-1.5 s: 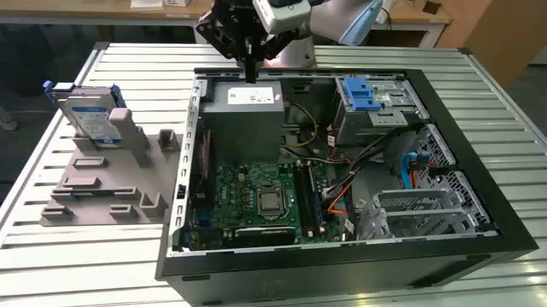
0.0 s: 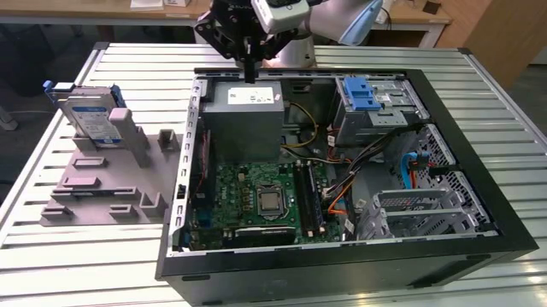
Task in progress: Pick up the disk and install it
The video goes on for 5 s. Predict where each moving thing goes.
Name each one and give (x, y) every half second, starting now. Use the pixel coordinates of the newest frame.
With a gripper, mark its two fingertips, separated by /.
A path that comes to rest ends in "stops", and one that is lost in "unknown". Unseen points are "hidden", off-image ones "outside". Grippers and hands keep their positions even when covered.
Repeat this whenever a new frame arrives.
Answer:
robot gripper: (248, 82)/(252, 82) (246, 82)/(250, 82) (243, 82)/(248, 82) (240, 82)/(244, 82) (238, 82)/(243, 82) (236, 82)/(241, 82) (235, 82)/(239, 82) (234, 82)/(238, 82) (232, 82)/(236, 82) stops

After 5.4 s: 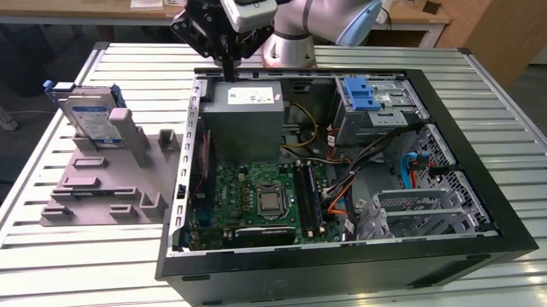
robot gripper: (227, 82)/(232, 82) (226, 81)/(230, 81) (224, 81)/(228, 81) (221, 81)/(226, 81) (219, 81)/(223, 81) (216, 81)/(221, 81) (214, 81)/(219, 81) (212, 80)/(216, 80) (210, 80)/(214, 80) stops

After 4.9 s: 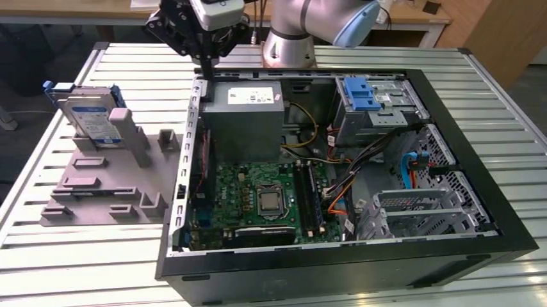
robot gripper: (207, 79)/(211, 79) (205, 79)/(209, 79) (202, 79)/(207, 79) (200, 79)/(204, 79) (198, 79)/(203, 79) (196, 79)/(200, 79) (193, 78)/(197, 78) (189, 77)/(193, 77) (184, 75)/(188, 75) (179, 74)/(184, 74) (176, 73)/(180, 73)

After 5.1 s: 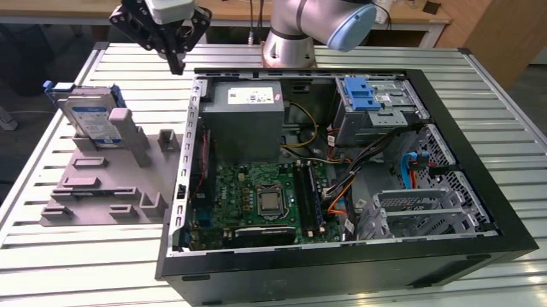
robot gripper: (175, 73)/(179, 73) (172, 73)/(176, 73) (169, 73)/(174, 73) (167, 72)/(171, 72) (164, 72)/(168, 72) (161, 72)/(165, 72) (158, 71)/(163, 71) (156, 71)/(160, 71) (153, 70)/(157, 70) (150, 70)/(155, 70) (148, 70)/(152, 70)

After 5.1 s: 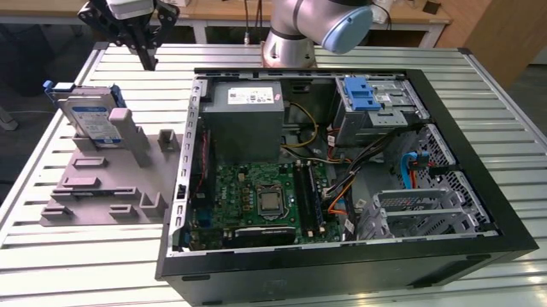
robot gripper: (147, 70)/(151, 70) (144, 69)/(149, 69) (140, 68)/(144, 68) (136, 67)/(140, 67) (134, 67)/(139, 67) (134, 68)/(138, 68) (132, 68)/(136, 68) (125, 68)/(129, 68) (119, 68)/(123, 68) (113, 69)/(117, 69) (106, 69)/(111, 69)

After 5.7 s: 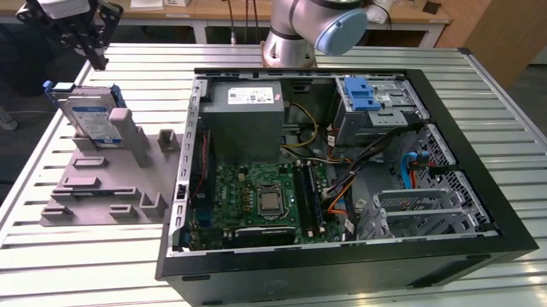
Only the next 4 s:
robot gripper: (97, 69)/(102, 69) (90, 70)/(94, 70) (82, 72)/(86, 72) (74, 73)/(79, 73) (67, 74)/(71, 74) (57, 76)/(61, 76) (51, 77)/(56, 77) stops

